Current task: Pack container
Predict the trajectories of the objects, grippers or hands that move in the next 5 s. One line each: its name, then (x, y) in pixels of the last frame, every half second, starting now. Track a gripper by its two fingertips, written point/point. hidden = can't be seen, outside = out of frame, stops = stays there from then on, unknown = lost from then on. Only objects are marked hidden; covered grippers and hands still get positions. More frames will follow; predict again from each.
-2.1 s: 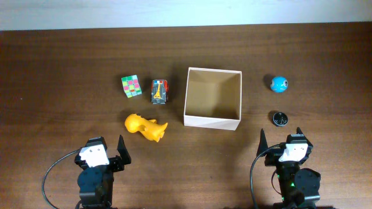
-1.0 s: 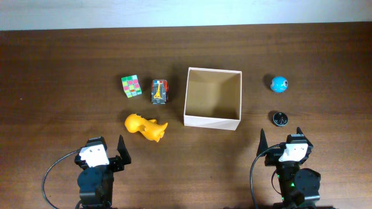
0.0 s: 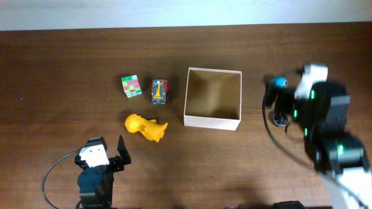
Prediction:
red and grey toy truck: (159, 92) (159, 92) (159, 92) (159, 92) (159, 92) (159, 92) (159, 92) (159, 92) (159, 92) (159, 91) (163, 74)
robot's left gripper: (91, 143)/(120, 137) (91, 143)/(120, 137) (91, 135)/(121, 130) (86, 117)/(117, 113) (103, 57)/(132, 56) (130, 47)/(153, 48) (155, 74)/(182, 79) (141, 85)/(168, 82) (145, 98)/(169, 95) (150, 98)/(168, 98) (153, 85)/(169, 85)
robot's right gripper: (268, 81)/(301, 84) (313, 45)/(345, 58) (333, 50)/(361, 65) (329, 52)/(358, 67) stops

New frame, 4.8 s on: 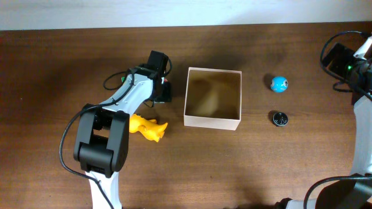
red and grey toy truck: (160, 91) (167, 49) (195, 68) (223, 88) hidden hidden hidden (225, 96) stops
robot's left gripper: (152, 96)/(167, 96) (161, 55)/(178, 56) (205, 72)/(222, 78) (212, 90)/(227, 97) (216, 98)/(232, 102) (219, 93)/(234, 96) (212, 97)/(233, 102) (214, 79)/(233, 85) (159, 77)/(176, 81) (114, 73)/(135, 65) (121, 91)/(144, 83)

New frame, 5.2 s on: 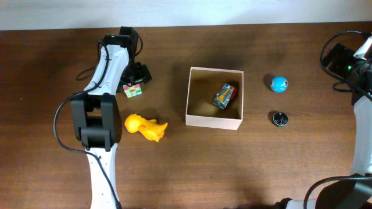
multicoloured puzzle cube: (131, 86) (131, 86) hidden hidden hidden hidden (201, 91) stops
robot's left gripper: (123, 93)/(145, 85) (128, 97)/(143, 92) (128, 77)/(142, 72) (178, 71)/(194, 69) (200, 78)/(217, 81) (196, 88)/(211, 90) (194, 91)/(209, 92) (193, 90)/(211, 92) (202, 88)/(205, 89) (212, 84)/(213, 84) (215, 97)/(215, 98)

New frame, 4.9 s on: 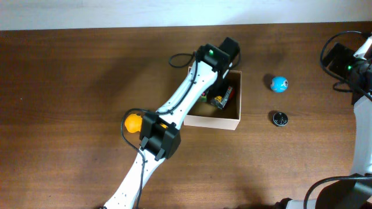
yellow toy animal: (146, 127) (146, 127) (146, 127) (146, 127) (146, 127) (146, 127) (146, 127) (146, 128) (144, 127) (160, 86) (189, 77)
robot's left gripper: (214, 94)/(215, 94) (214, 99)/(214, 99) (205, 98)/(205, 98) (204, 90)/(217, 94) (172, 50)/(192, 53) (125, 61)/(149, 64) (135, 113)/(159, 116) (145, 131)/(166, 135) (151, 131)/(156, 133) (163, 88)/(166, 89) (199, 74)/(202, 75)

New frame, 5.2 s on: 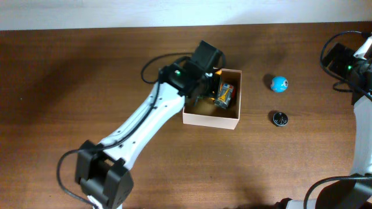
yellow toy animal: (203, 85) (201, 93) (204, 102) (208, 105) stops
robot's left gripper: (208, 85)/(211, 85) (205, 94)/(209, 93) (197, 103)/(214, 100) (213, 84)/(213, 84) (213, 100)/(213, 100) (213, 107)/(213, 107) (188, 60)/(203, 61) (84, 35)/(111, 29) (30, 47)/(63, 32) stops
robot's right gripper: (329, 51)/(358, 66) (329, 51)/(358, 66) (329, 51)/(358, 66) (329, 51)/(358, 66) (329, 51)/(358, 66) (329, 51)/(358, 66) (329, 51)/(358, 66) (329, 51)/(358, 66) (324, 51)/(350, 66) (279, 59)/(303, 71) (272, 80)/(297, 89)

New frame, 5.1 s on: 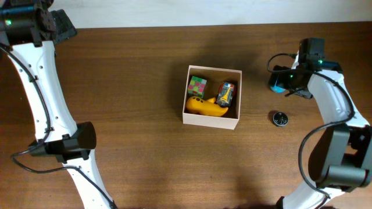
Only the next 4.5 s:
blue ball: (279, 84) (279, 84) (279, 86) (267, 72) (238, 68) (214, 83) (215, 85) stops
robot's right gripper: (272, 82)/(297, 90) (268, 82)/(288, 89) (274, 85)/(283, 88) (275, 68)/(284, 71) (217, 67)/(226, 66) (207, 88)/(222, 85) (202, 76)/(227, 71) (266, 70)/(294, 79) (269, 106)/(294, 117) (265, 114)/(286, 123)

